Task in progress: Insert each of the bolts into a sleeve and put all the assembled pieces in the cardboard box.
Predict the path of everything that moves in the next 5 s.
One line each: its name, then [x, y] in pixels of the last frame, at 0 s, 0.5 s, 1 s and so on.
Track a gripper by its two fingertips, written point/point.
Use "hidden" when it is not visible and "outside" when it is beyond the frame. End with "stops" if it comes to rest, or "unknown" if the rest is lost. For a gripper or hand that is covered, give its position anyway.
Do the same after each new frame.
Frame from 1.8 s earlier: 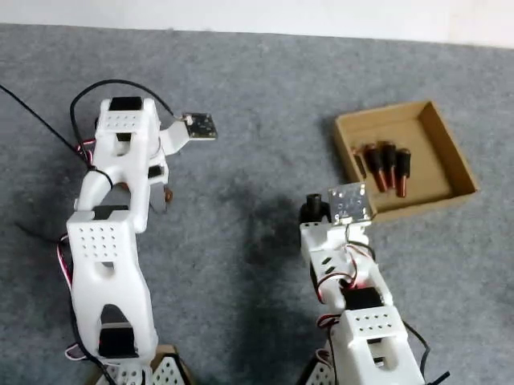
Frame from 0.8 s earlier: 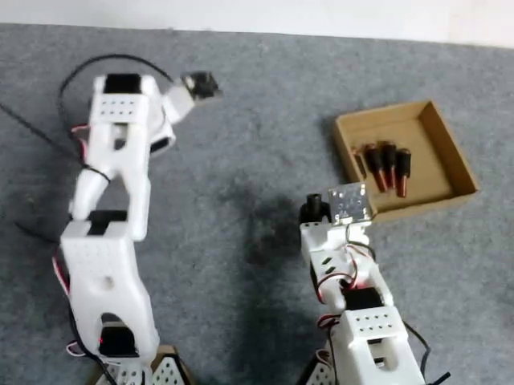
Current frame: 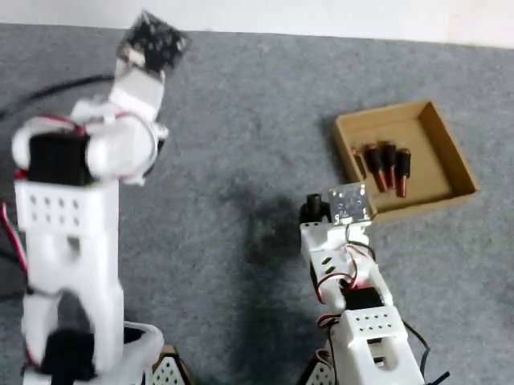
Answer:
copper bolt: hidden hidden hidden [227, 165] [236, 161] [241, 162] [236, 170] [231, 176] [229, 175] [227, 176] [227, 180]
black sleeve: [314, 205] [314, 200] [307, 197] [288, 196] [266, 198] [265, 199] [260, 203] [256, 205] stops
left gripper: [110, 129]/[123, 136] [176, 171]/[189, 177] [201, 164]/[217, 169] [219, 159]/[237, 162] [228, 155]/[248, 157] [233, 156]/[254, 156] [228, 165]/[249, 164] [222, 172]/[244, 171] [219, 171]/[242, 170] [217, 172]/[240, 171] [217, 176]/[239, 174]
right gripper: [305, 205]/[323, 203] [305, 198]/[323, 196] [298, 194]/[316, 191] [278, 193]/[295, 188] [255, 195]/[272, 187] [255, 198]/[271, 189] [250, 201]/[267, 191] [246, 202]/[263, 192] stops

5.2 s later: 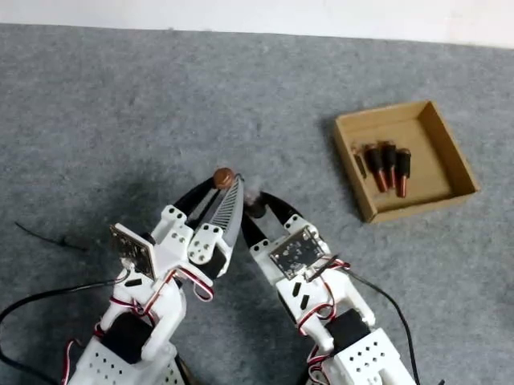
copper bolt: [226, 182] [224, 183] [233, 181] [241, 192] [262, 202] [293, 185] [301, 183] [311, 181] [311, 182] [314, 183] [331, 183]
black sleeve: [254, 205] [254, 205] [251, 206] [247, 209] [262, 202] [294, 188] [301, 185] [311, 182] [311, 182] [314, 184] [331, 185]
left gripper: [216, 177]/[239, 176] [213, 179]/[235, 176] [222, 179]/[243, 178] [230, 187]/[250, 185] [208, 178]/[260, 177] [178, 168]/[224, 155] [179, 177]/[220, 173] [178, 176]/[184, 177] [177, 178]/[182, 180] [170, 194]/[175, 196] [152, 214]/[158, 216]
right gripper: [244, 202]/[261, 192] [243, 202]/[259, 192] [242, 207]/[264, 196] [240, 211]/[267, 201] [251, 199]/[270, 188] [283, 183]/[301, 174] [289, 180]/[308, 172] [300, 176]/[318, 170] [300, 177]/[318, 170] [303, 178]/[322, 172] [319, 179]/[339, 174]

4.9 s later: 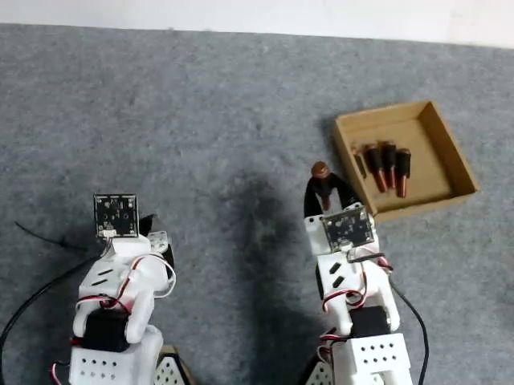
copper bolt: [323, 184] [362, 180] hidden hidden [422, 163] hidden hidden [414, 173] stops
black sleeve: [323, 185] [362, 183] hidden hidden hidden hidden hidden [414, 168] stops
left gripper: [152, 215]/[157, 217] [153, 210]/[159, 212] [153, 210]/[159, 212] [153, 210]/[159, 212] [153, 210]/[159, 212] [153, 210]/[159, 212] [153, 210]/[159, 212] [153, 210]/[159, 212] [153, 213]/[159, 214] [149, 240]/[155, 241] [146, 266]/[152, 268]
right gripper: [312, 179]/[331, 174] [351, 177]/[370, 176] [400, 160]/[418, 163] [424, 152]/[441, 157] [408, 161]/[428, 164] [408, 154]/[431, 156] [397, 161]/[421, 163] [365, 199]/[390, 199] [347, 230]/[372, 228] [343, 258]/[360, 257] [341, 271]/[355, 271]

